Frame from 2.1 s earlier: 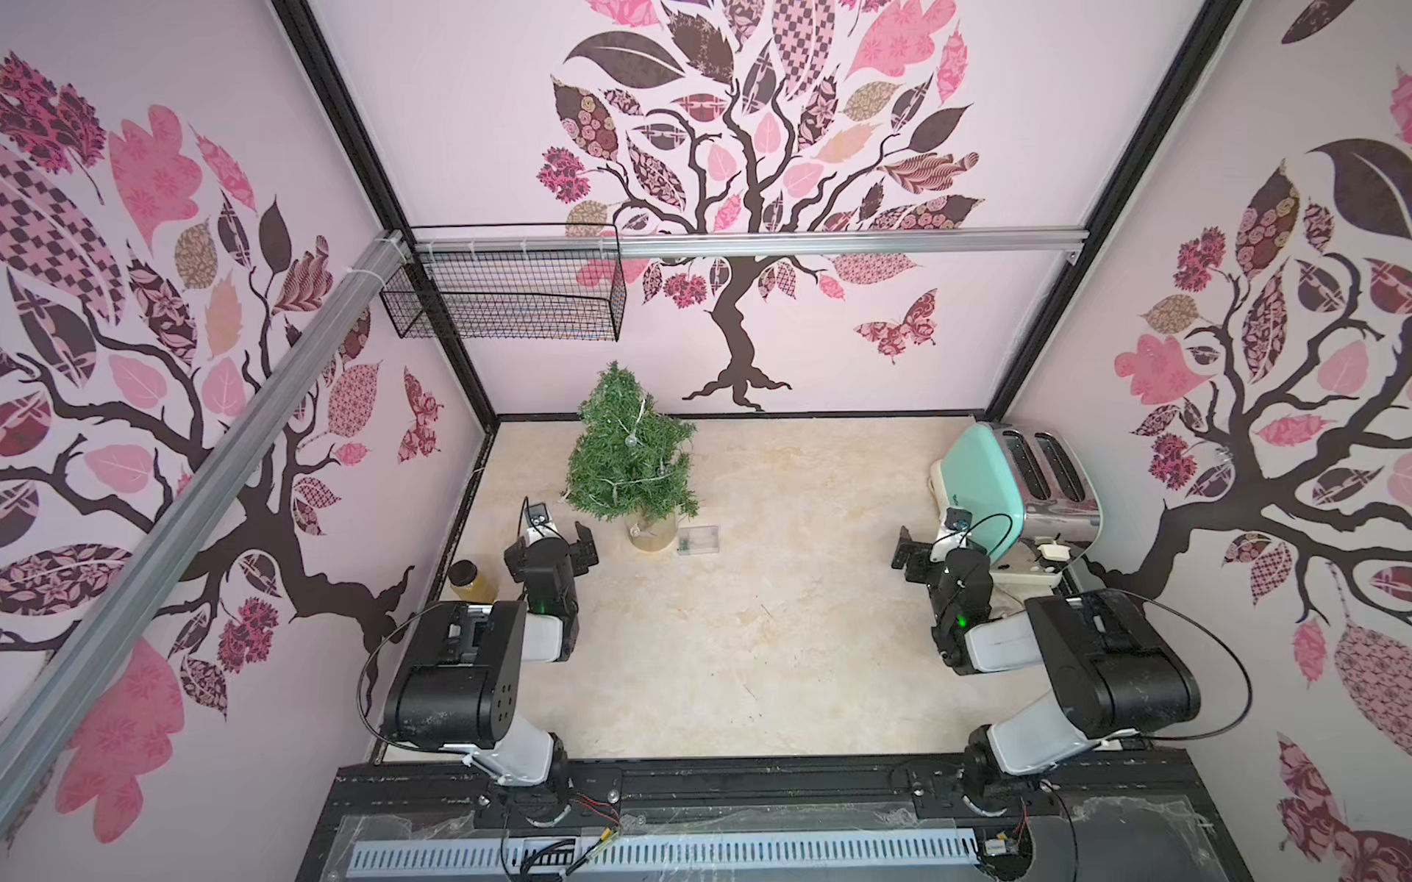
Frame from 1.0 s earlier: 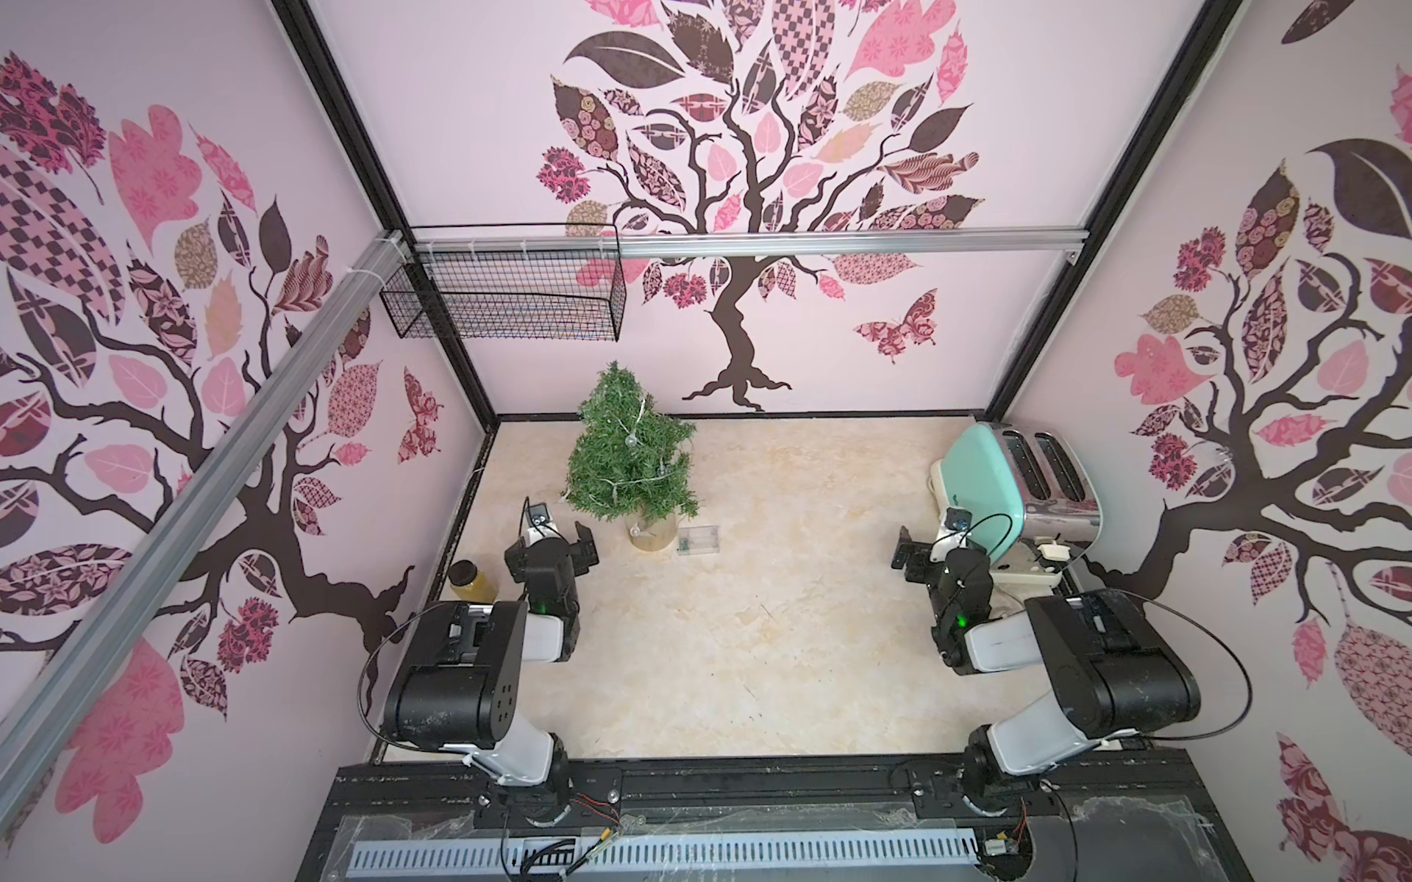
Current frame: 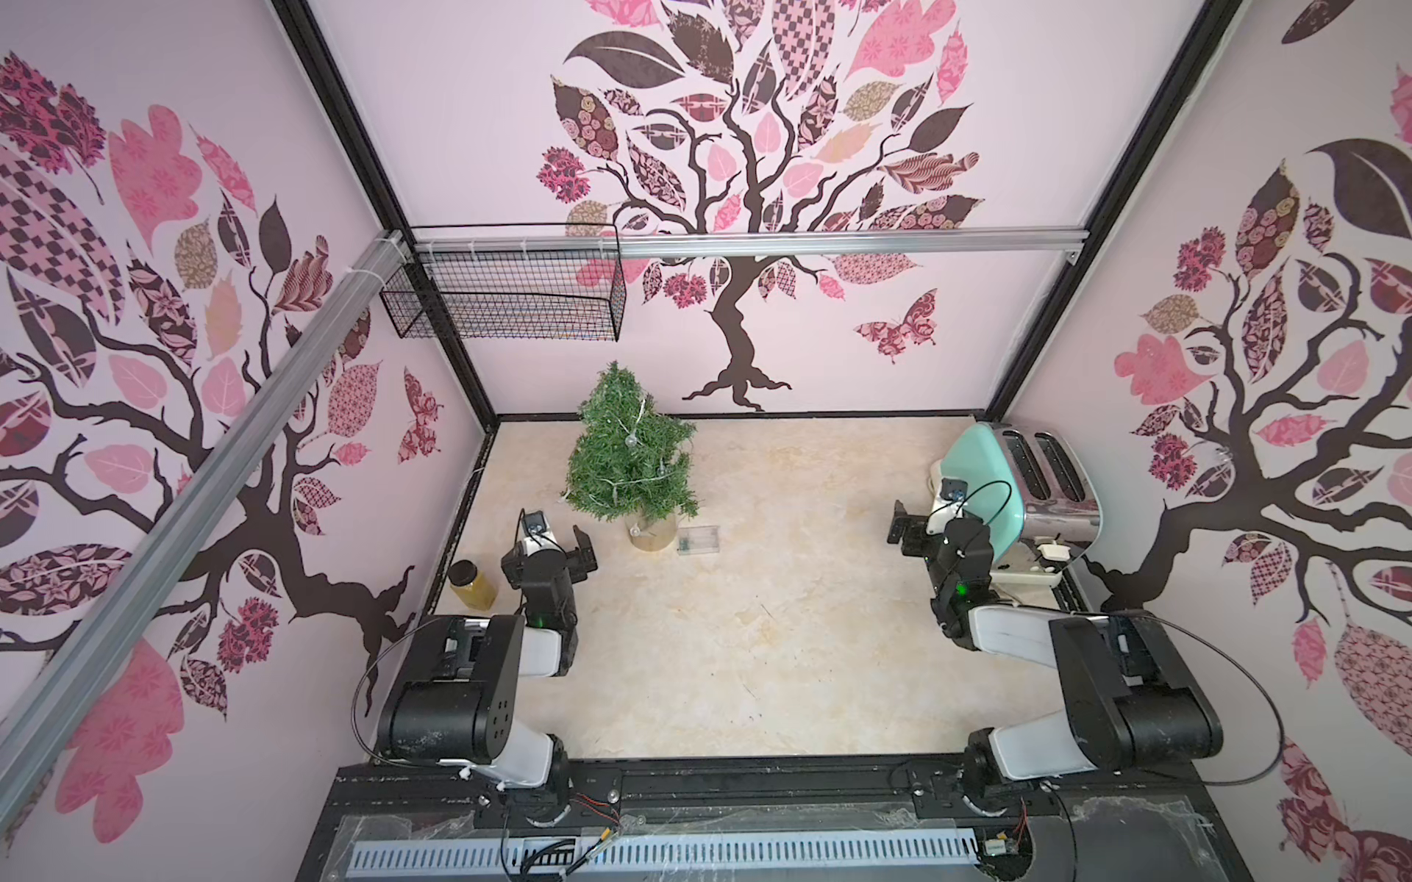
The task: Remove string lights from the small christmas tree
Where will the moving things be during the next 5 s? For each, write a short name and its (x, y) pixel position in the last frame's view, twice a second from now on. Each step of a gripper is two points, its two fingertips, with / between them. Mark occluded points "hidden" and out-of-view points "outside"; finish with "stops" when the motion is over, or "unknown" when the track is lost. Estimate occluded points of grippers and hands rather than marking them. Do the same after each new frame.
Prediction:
small green christmas tree: (631, 459) (631, 459) (631, 459) (631, 459) (631, 459) (631, 459) (638, 461) (664, 467) (730, 487) (744, 494) (744, 494)
string lights with battery box: (646, 463) (646, 463) (646, 463) (646, 463) (646, 463) (646, 463) (653, 465) (680, 472) (744, 492) (757, 498) (757, 498)
robot's left gripper: (524, 543)/(576, 528) (485, 519)/(535, 487) (479, 527)/(514, 481) (504, 472)/(519, 438) (561, 473)/(569, 450) (598, 475)/(602, 458) (640, 480)/(643, 467) (672, 487)/(674, 475) (728, 513)/(732, 502) (701, 536)/(706, 521) (664, 525)/(672, 504)
robot's right gripper: (897, 504)/(950, 508) (911, 465)/(957, 490) (919, 477)/(949, 515) (897, 467)/(923, 498) (895, 459)/(917, 484) (898, 455)/(919, 478) (898, 456)/(919, 480) (900, 458)/(921, 482) (905, 461)/(926, 485) (905, 459)/(927, 486) (875, 464)/(890, 473)

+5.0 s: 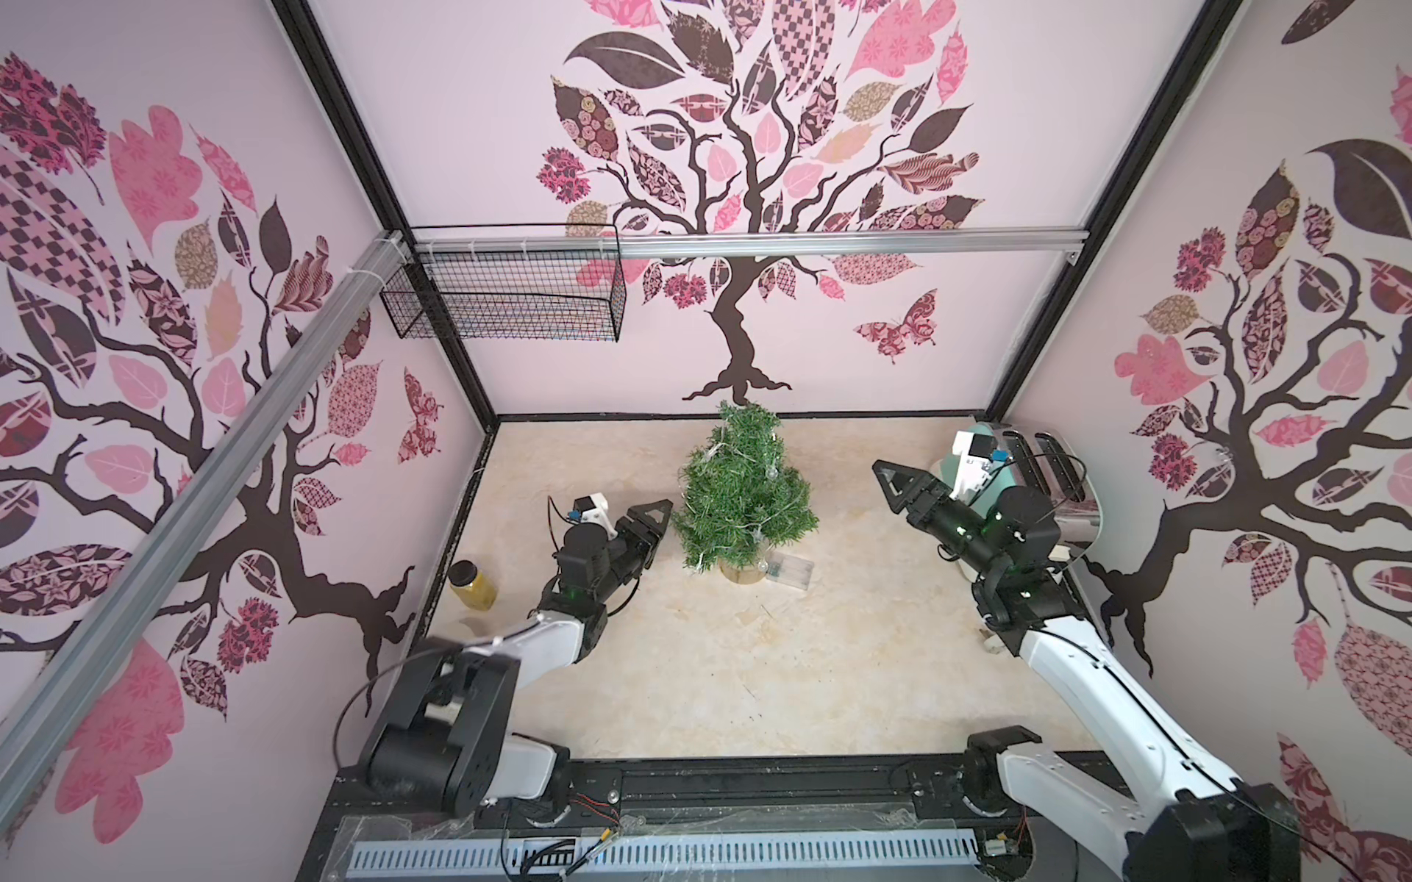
robot's left gripper: (664, 525)/(672, 504) (612, 511)/(639, 480) (610, 521)/(642, 491) (612, 523)/(644, 493) (612, 525)/(645, 494) (612, 525)/(645, 495) (620, 512)/(653, 486) (640, 490)/(674, 472) (638, 489)/(672, 471) (630, 486)/(664, 467) (622, 485)/(657, 464)
robot's right gripper: (875, 464)/(890, 473) (812, 473)/(825, 470) (778, 477)/(792, 474) (770, 478)/(784, 475) (764, 472)/(776, 469) (776, 467)/(783, 466) (784, 411)/(791, 410) (774, 384)/(782, 380) (762, 414)/(769, 408) (768, 470)/(774, 462) (870, 436)/(880, 433)

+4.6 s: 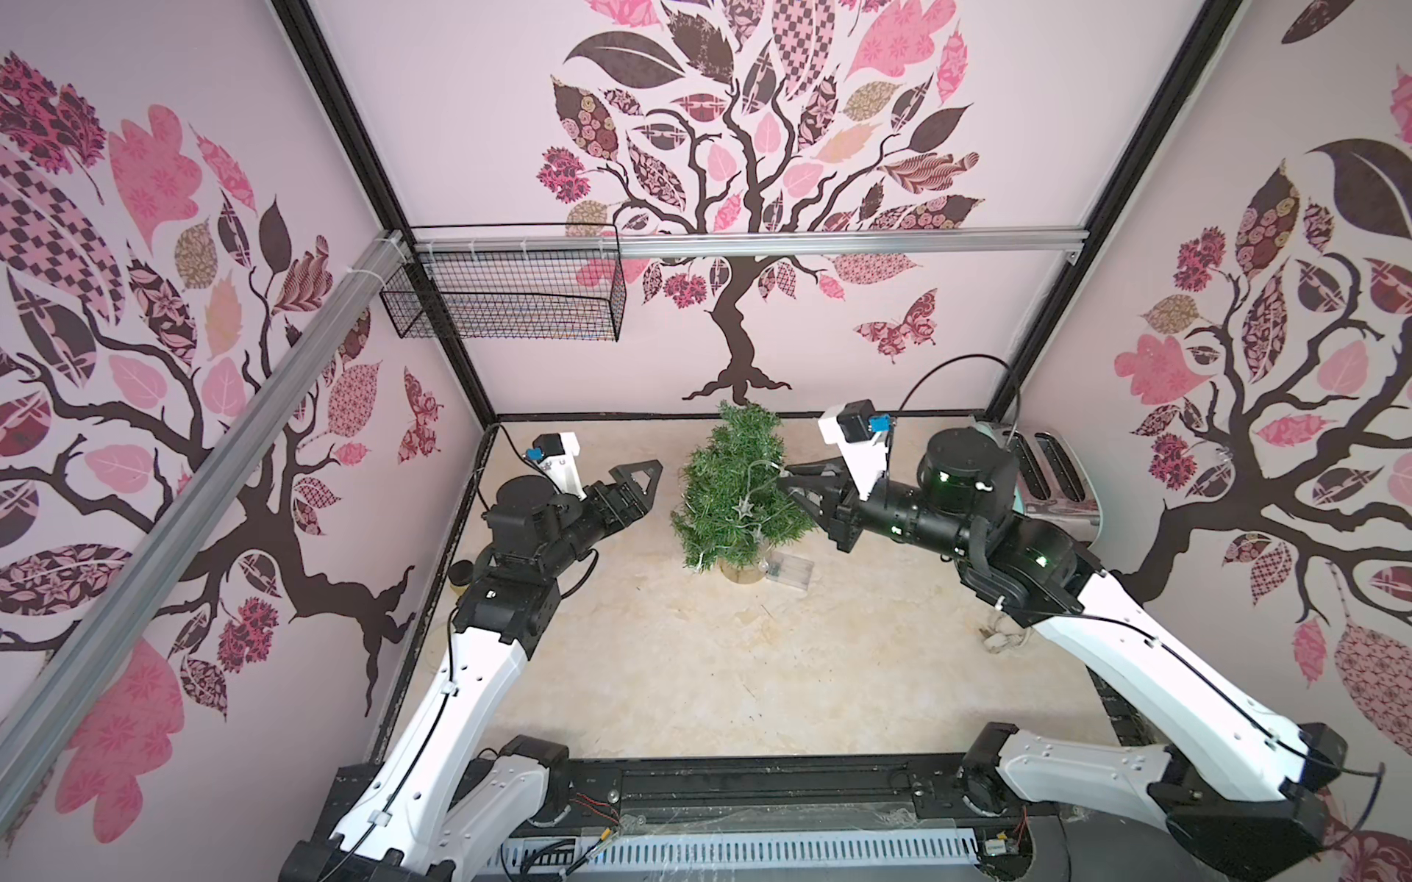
string lights with battery box: (757, 507) (771, 488) (781, 467) (765, 456) (752, 454) (743, 452) (740, 452) (738, 452) (733, 454) (727, 455) (722, 461)
robot's left gripper: (628, 486)/(662, 467) (620, 480)/(656, 459) (610, 441)/(650, 421) (620, 400)/(656, 383) (653, 368)/(685, 360) (692, 363)/(725, 368) (702, 365)/(734, 370) (709, 358)/(737, 362) (705, 364)/(722, 364) (695, 350)/(696, 350) (675, 347)/(675, 347)
robot's right gripper: (779, 480)/(786, 472) (886, 423)/(896, 420) (881, 315)/(892, 314) (833, 260)/(842, 259) (777, 269)/(783, 269) (746, 267)/(749, 269) (735, 260)/(737, 261) (715, 275)/(716, 277) (711, 282)/(712, 283) (718, 293)/(719, 295) (739, 312)/(751, 325)

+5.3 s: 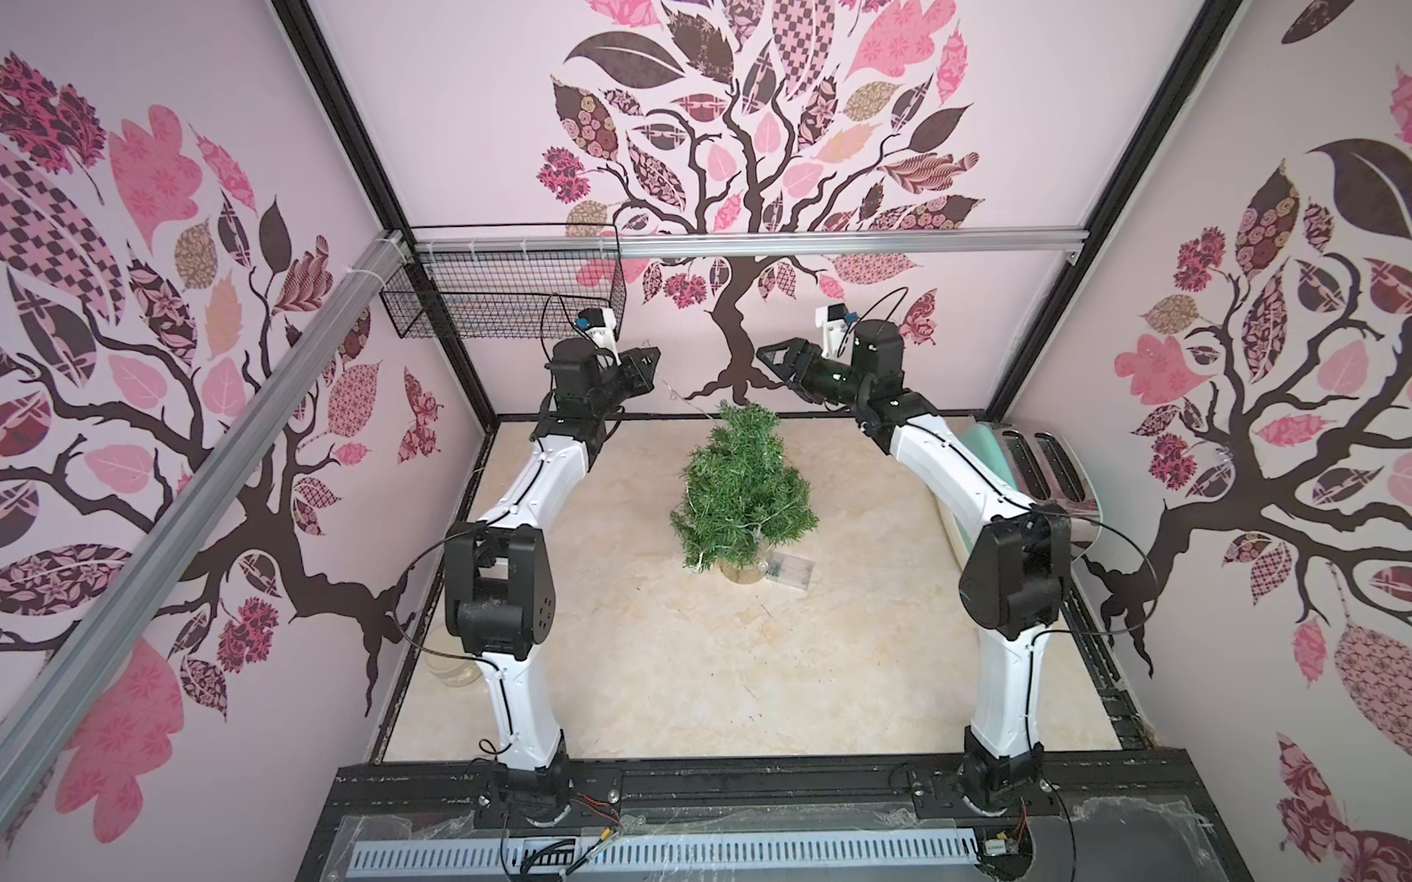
string lights with battery box: (717, 467) (704, 472) (686, 465) (666, 470) (657, 481) (649, 487) (643, 491) (654, 494) (656, 501) stops
robot's left gripper: (655, 350)/(655, 350) (627, 330)/(627, 330) (582, 307)/(582, 307) (558, 314)/(559, 313) (546, 322)/(546, 322) (532, 331)/(533, 331) (525, 303)/(525, 303) (570, 309)/(571, 309) (582, 332)/(582, 332) (590, 345)/(590, 344) (594, 348)/(594, 348)
robot's right gripper: (759, 351)/(775, 366) (789, 355)/(807, 367) (799, 369)/(817, 380) (814, 377)/(832, 386) (831, 385)/(848, 392) (823, 426)/(834, 427) (807, 464)/(819, 450) (769, 517)/(787, 486) (702, 590)/(723, 543) (658, 586)/(678, 538) (646, 566)/(655, 547)

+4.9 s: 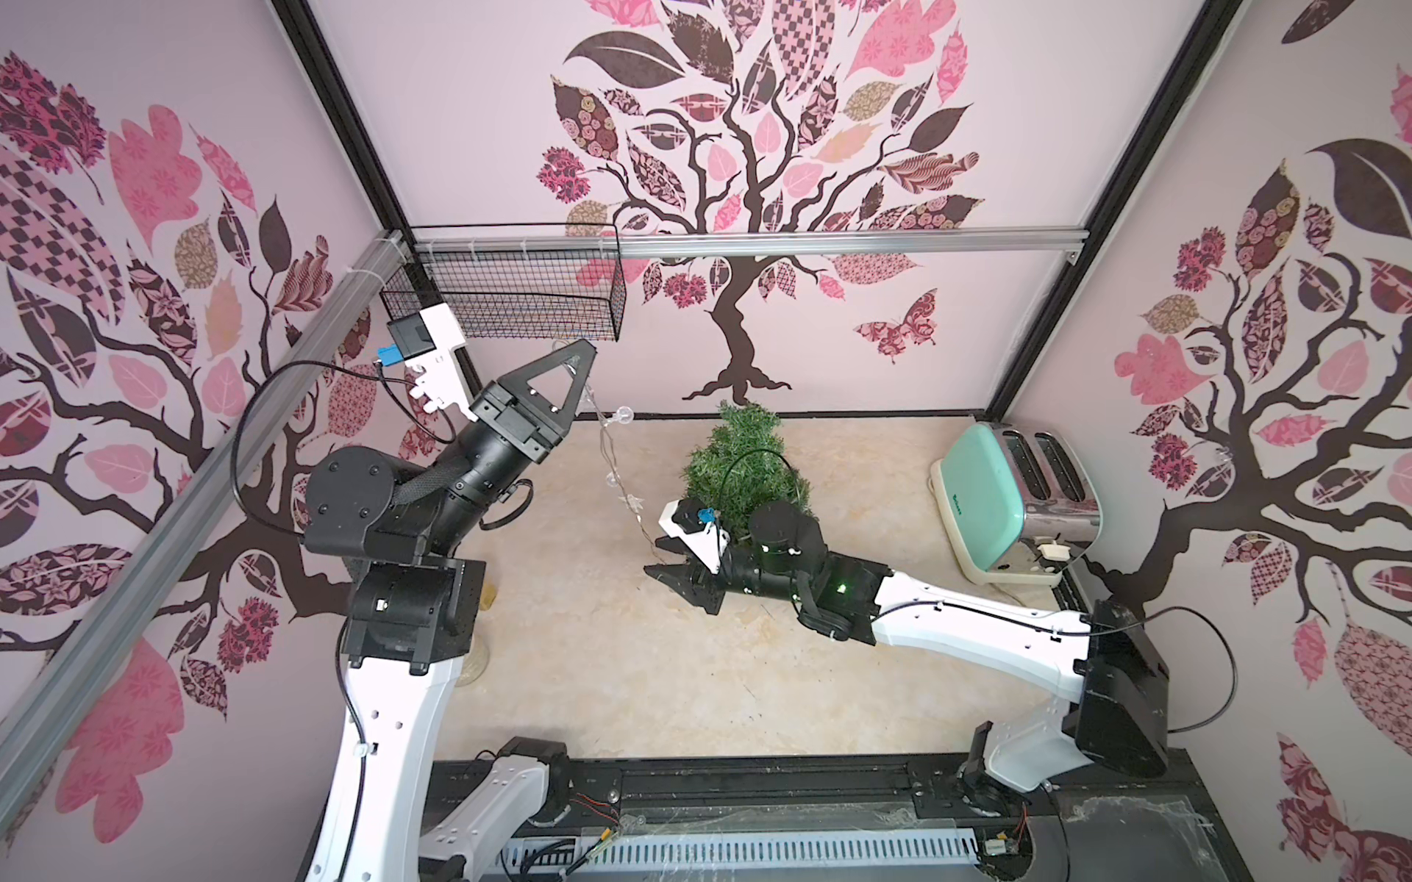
string lights with battery box: (657, 505) (657, 504) (657, 503) (657, 501) (664, 498) (657, 500) (660, 498) (682, 469) (731, 433) (772, 410) (788, 366)
robot's left gripper: (594, 348)/(594, 348) (591, 341)/(591, 341) (592, 338)/(592, 338) (594, 333)/(594, 333) (596, 333)/(596, 333) (594, 331)/(594, 331) (593, 332)/(593, 332) (609, 306)/(609, 305) (667, 271)/(667, 271) (681, 230)/(682, 230) (690, 208)/(690, 207)
robot's right gripper: (645, 571)/(656, 545) (656, 558)/(659, 550) (657, 554)/(658, 553) (648, 566)/(659, 544) (645, 562)/(666, 525) (647, 571)/(663, 529) (647, 565)/(648, 564) (716, 499)/(716, 498) (785, 423)/(785, 422) (832, 374)/(833, 374) (844, 310)/(845, 310)

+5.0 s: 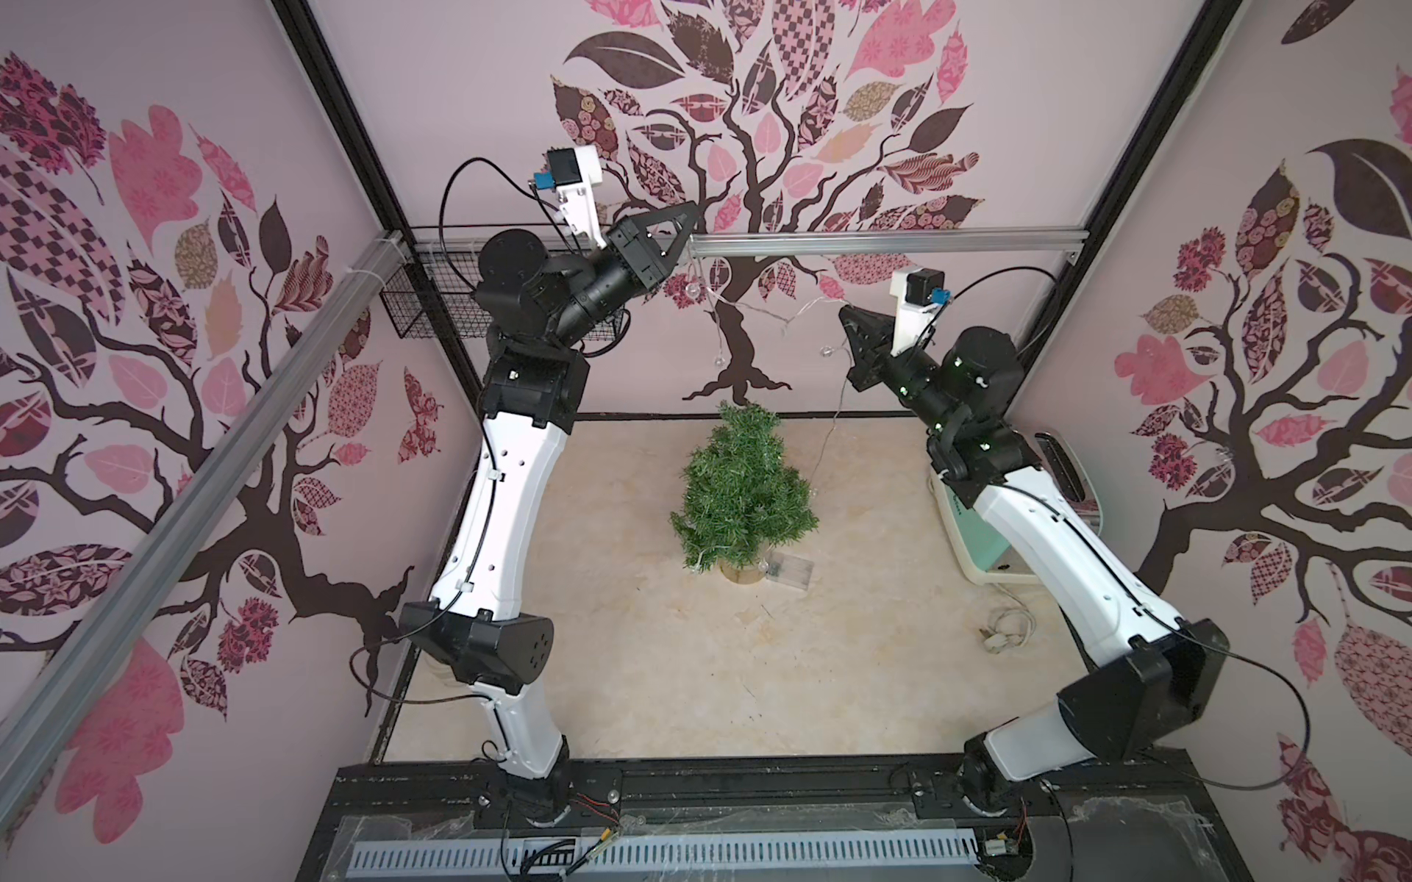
string lights with battery box: (788, 366) (761, 359) (756, 396) (753, 425) (752, 434) (746, 434) (744, 439) (739, 443) (719, 442) (698, 441) (675, 439)
robot's left gripper: (690, 208)/(690, 207) (659, 220)/(659, 220) (701, 292)/(701, 292) (733, 347)/(733, 347) (742, 356)/(749, 357) (744, 352)/(758, 355) (738, 337)/(747, 338) (733, 339)/(734, 339) (679, 325)/(680, 325) (638, 329)/(638, 329) (586, 316)/(586, 316)
robot's right gripper: (844, 310)/(845, 310) (811, 262)/(812, 262) (770, 281)/(771, 281) (758, 289)/(758, 289) (751, 290)/(751, 290) (734, 295)/(734, 295) (729, 307)/(729, 307) (730, 314)/(735, 313) (799, 313)/(813, 321) (822, 342)/(838, 348) (839, 361)/(845, 374)

